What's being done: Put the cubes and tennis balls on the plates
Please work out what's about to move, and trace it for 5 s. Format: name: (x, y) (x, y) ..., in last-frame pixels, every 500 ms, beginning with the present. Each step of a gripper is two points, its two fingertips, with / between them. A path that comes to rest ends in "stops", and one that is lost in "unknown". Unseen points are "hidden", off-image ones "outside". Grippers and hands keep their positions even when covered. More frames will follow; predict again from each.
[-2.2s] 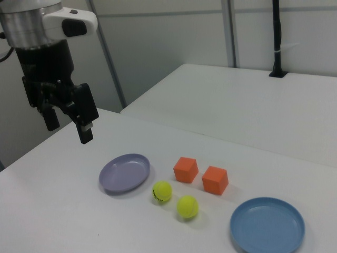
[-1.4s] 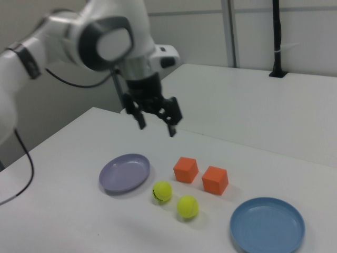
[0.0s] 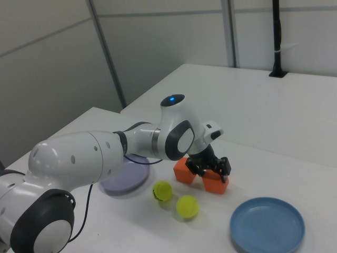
orange cube: (215, 180) (241, 192) (266, 203) (267, 210) (269, 217) (270, 223) (270, 223) (270, 223) (272, 226) (274, 228) (275, 229)
orange cube: (186, 170) (186, 170) (186, 170) (186, 170) (186, 170) (186, 170) (186, 169) (186, 169) (213, 183) (240, 197) (253, 204)
blue plate: (267, 226) (267, 226) (267, 226) (267, 226) (267, 226) (267, 226) (267, 226) (267, 226) (270, 229) (273, 231) (274, 232)
gripper: (225, 182)/(208, 181) (243, 173)/(226, 173) (276, 203)/(257, 200) (273, 197)/(245, 194) (219, 158)/(194, 159) (188, 160)/(166, 163) (193, 166)/(172, 170) (193, 169)/(178, 172) (237, 168)/(222, 169) (259, 205)/(242, 204) (260, 192)/(233, 189)

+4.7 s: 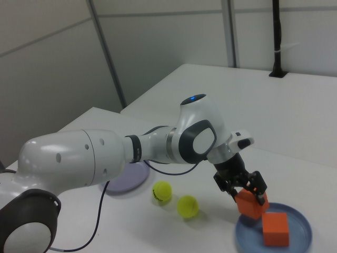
plain yellow tennis ball: (187, 207) (187, 207) (187, 207) (187, 207) (187, 207) (164, 176) (146, 165) (132, 168) (128, 172) (127, 177) (125, 179)
yellow tennis ball with black logo: (162, 191) (162, 191) (162, 191) (162, 191) (162, 191) (149, 188) (141, 188) (137, 191) (136, 192) (137, 192) (140, 192)
gripper: (262, 203)/(240, 202) (252, 183)/(225, 181) (199, 188)/(174, 187) (194, 199)/(170, 199) (198, 211)/(176, 211) (185, 185)/(168, 186) (146, 161)/(130, 163) (137, 161)/(119, 165) (139, 167)/(119, 172) (149, 185)/(128, 190) (150, 195)/(132, 199)

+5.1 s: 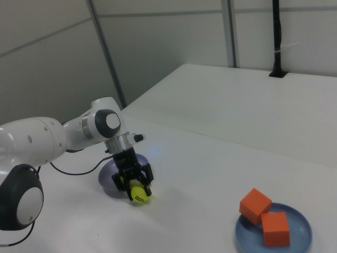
yellow tennis ball with black logo: (140, 192) (141, 173) (138, 158) (125, 165) (115, 169) (112, 169) (108, 170) stops
gripper: (150, 196)/(133, 200) (156, 171)/(142, 175) (147, 161)/(133, 164) (144, 152)/(125, 154) (141, 133)/(120, 134) (160, 139)/(137, 133) (165, 135)/(142, 127) (164, 137)/(141, 128) stops

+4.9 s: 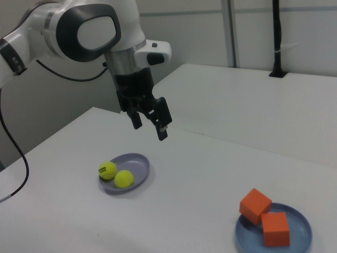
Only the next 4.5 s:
gripper: (163, 138)/(140, 128) (161, 137)/(138, 127) (160, 136)/(137, 126) (157, 135)/(134, 124) (158, 136)/(135, 125) (161, 137)/(138, 125) (162, 136)/(139, 124) (166, 138)/(144, 126) (169, 139)/(146, 126) (165, 136)/(142, 122)

